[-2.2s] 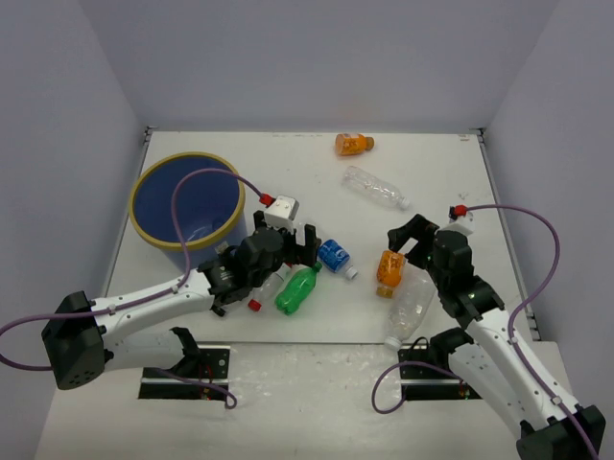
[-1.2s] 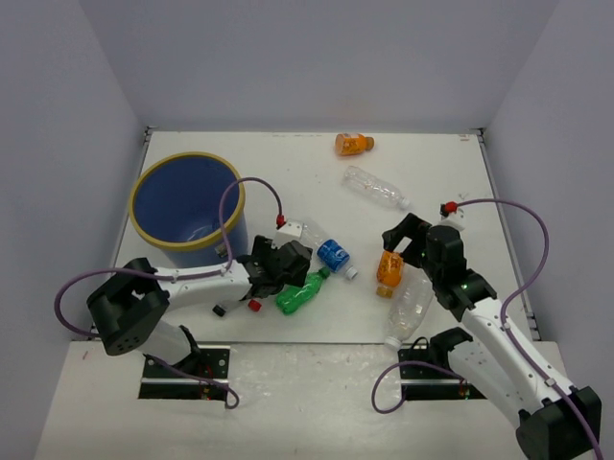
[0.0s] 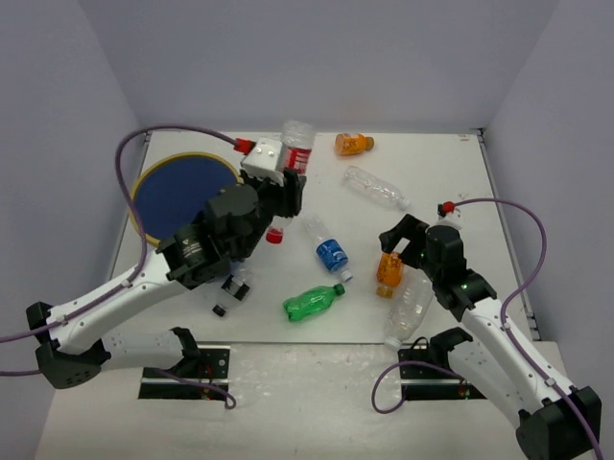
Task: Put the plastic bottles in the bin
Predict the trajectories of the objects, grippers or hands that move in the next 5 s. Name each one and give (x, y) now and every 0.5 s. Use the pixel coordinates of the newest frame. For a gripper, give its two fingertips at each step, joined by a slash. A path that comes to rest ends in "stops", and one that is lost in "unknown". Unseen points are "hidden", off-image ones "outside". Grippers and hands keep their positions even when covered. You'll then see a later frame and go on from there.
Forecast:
clear bottle with red label: (290, 178) (212, 157) hidden (185, 215) (185, 215) (185, 215) (185, 215) hidden hidden hidden (206, 209)
green bottle: (313, 303) (313, 303) (313, 303) (313, 303) (313, 303) (313, 303) (317, 274) (246, 207) hidden hidden hidden
robot's left gripper: (283, 172)/(303, 177) (149, 164)/(175, 154) (157, 162)/(200, 150) (261, 157)/(300, 170) (313, 250)/(339, 276) (302, 291)/(326, 312) (311, 271)/(328, 283) (245, 186)/(270, 185) (148, 196)/(172, 180) (153, 188)/(192, 169) (220, 164)/(261, 165)

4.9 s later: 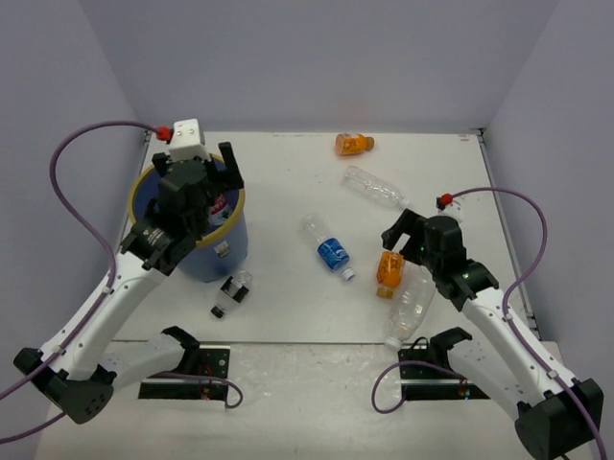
clear bottle with red label: (211, 208) (194, 212) stops
small clear bottle with black label: (232, 291) (232, 291) (232, 291) (232, 291) (237, 291) (250, 292) (259, 294) hidden (248, 173) (178, 174) hidden
robot's left gripper: (191, 166)/(233, 160) (262, 183)/(301, 192) (252, 271)/(286, 282) (217, 292)/(251, 293) (217, 297)/(249, 300) (230, 295)/(246, 297) (259, 293)/(276, 297) (310, 244)/(330, 252) (189, 154)/(212, 147) (162, 199)/(199, 180) (173, 191)/(213, 175)
robot's right gripper: (384, 234)/(414, 246) (380, 228)/(409, 239) (375, 214)/(404, 222) (373, 215)/(403, 222) (376, 216)/(405, 223) stops

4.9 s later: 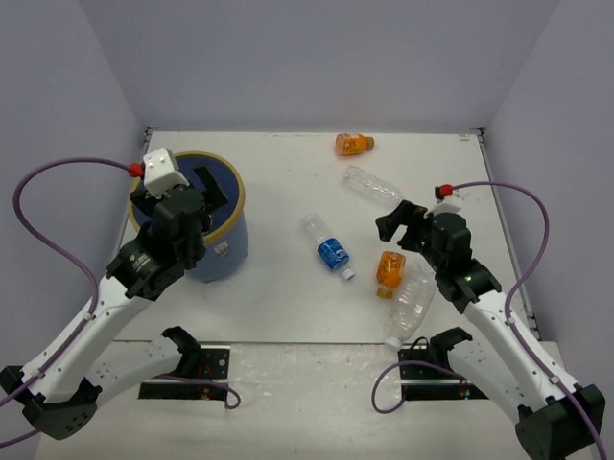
clear bottle with blue label: (327, 246) (327, 246) (327, 246) (327, 246) (327, 246) (327, 246) (327, 245) (327, 242) (317, 244) (314, 246) (301, 242)
robot's left gripper: (170, 194)/(209, 177) (246, 176)/(284, 180) (280, 216)/(313, 228) (272, 232)/(304, 241) (279, 232)/(313, 237) (282, 226)/(315, 231) (282, 226)/(315, 231) (284, 226)/(317, 230) (291, 223)/(323, 226) (300, 220)/(324, 222) (289, 211)/(311, 213)
robot's right gripper: (378, 219)/(407, 226) (375, 222)/(404, 228) (328, 245)/(355, 237) (323, 258)/(350, 250) (323, 250)/(351, 241) (324, 258)/(352, 250) (325, 256)/(346, 250) (327, 250)/(339, 245) (320, 259)/(329, 250) (320, 265)/(326, 254) (317, 271)/(331, 249)

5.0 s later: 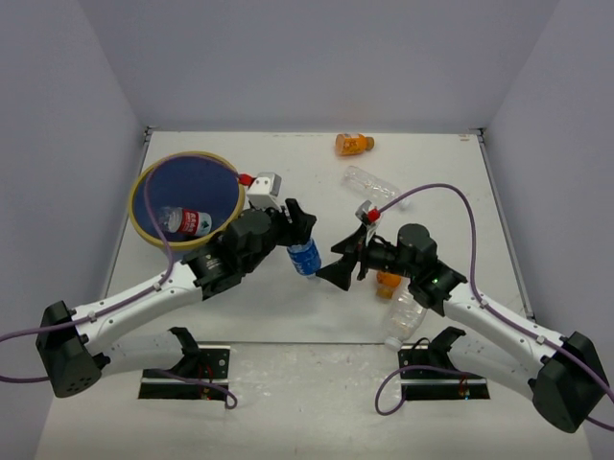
slim clear unlabelled bottle: (375, 187) (375, 187) (375, 187) (375, 187) (373, 187) (367, 185) (348, 182) (318, 177) (313, 170) (307, 169) (237, 154)
robot's left gripper: (292, 214)/(313, 216) (179, 144)/(207, 135) (136, 177)/(174, 153) (167, 139)/(211, 134) (224, 147)/(262, 153) (223, 146)/(260, 151) (266, 159)/(299, 166) (275, 158)/(308, 165) (285, 154)/(317, 162) (298, 151)/(316, 156) (223, 126)/(248, 124)
robot's right gripper: (316, 271)/(330, 249) (324, 250)/(346, 235) (355, 207)/(383, 203) (373, 181)/(396, 162) (379, 203)/(398, 186) (379, 201)/(385, 194) (355, 189)/(360, 179) (335, 196)/(340, 185) (331, 193)/(335, 181) (326, 201)/(335, 174) (327, 185)/(346, 155)

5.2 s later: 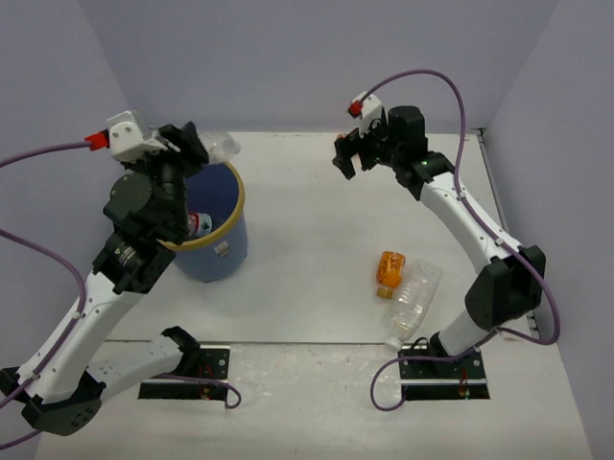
slim clear unlabelled bottle: (200, 146) hidden hidden hidden hidden hidden (177, 228) (177, 228) hidden hidden hidden
small orange bottle: (354, 144) (354, 144) (354, 144) (352, 146) (351, 148) (339, 140) (312, 197) (304, 215) (271, 193) (219, 187) (199, 201)
robot's left gripper: (167, 133)/(193, 123) (151, 183)/(182, 167) (145, 183)/(184, 160) (148, 177)/(188, 156) (150, 175)/(191, 155) (231, 162)/(267, 174) (285, 173)/(314, 184) (302, 182)/(313, 188) (281, 177)/(293, 182) (158, 168)/(173, 160) (150, 205)/(188, 184)
robot's right gripper: (335, 161)/(361, 139) (349, 104)/(379, 115) (350, 133)/(370, 153) (345, 138)/(358, 163) (344, 142)/(351, 158) (331, 151)/(343, 156) (301, 226)/(305, 213) (306, 231)/(312, 217) (312, 218)/(332, 206) (347, 204)/(376, 209) (377, 197)/(407, 209)

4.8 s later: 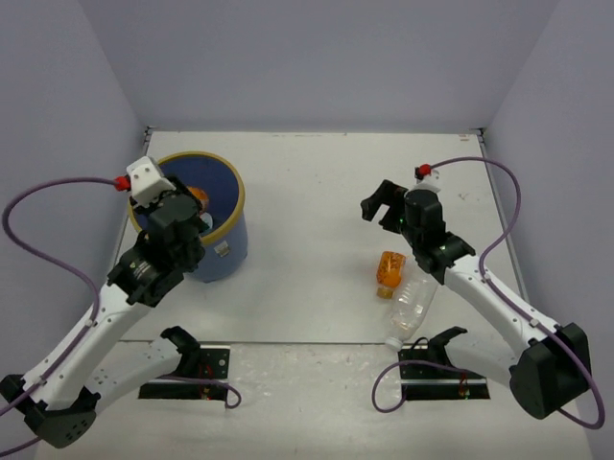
small orange bottle: (191, 196) (209, 207) (217, 212) stops
small orange bottle: (390, 273) (390, 273) (390, 273) (390, 274) (391, 275) (389, 273) (344, 224) (211, 188) hidden (202, 197) (202, 197)
robot's left gripper: (161, 192)/(178, 182) (162, 186)/(201, 170) (296, 187)/(330, 199) (360, 237)/(386, 252) (389, 258)/(411, 270) (389, 260)/(406, 267) (359, 198)/(380, 205) (180, 161)/(204, 150) (162, 187)/(198, 168) (194, 152)/(233, 144) (260, 174)/(289, 190)
robot's right gripper: (363, 202)/(392, 212) (389, 196)/(419, 209) (412, 200)/(441, 218) (421, 204)/(447, 224) (421, 206)/(448, 226) (421, 206)/(448, 226) (422, 207)/(449, 228) (422, 219)/(449, 241) (425, 238)/(452, 262) (426, 262)/(454, 286) (414, 268)/(441, 288)

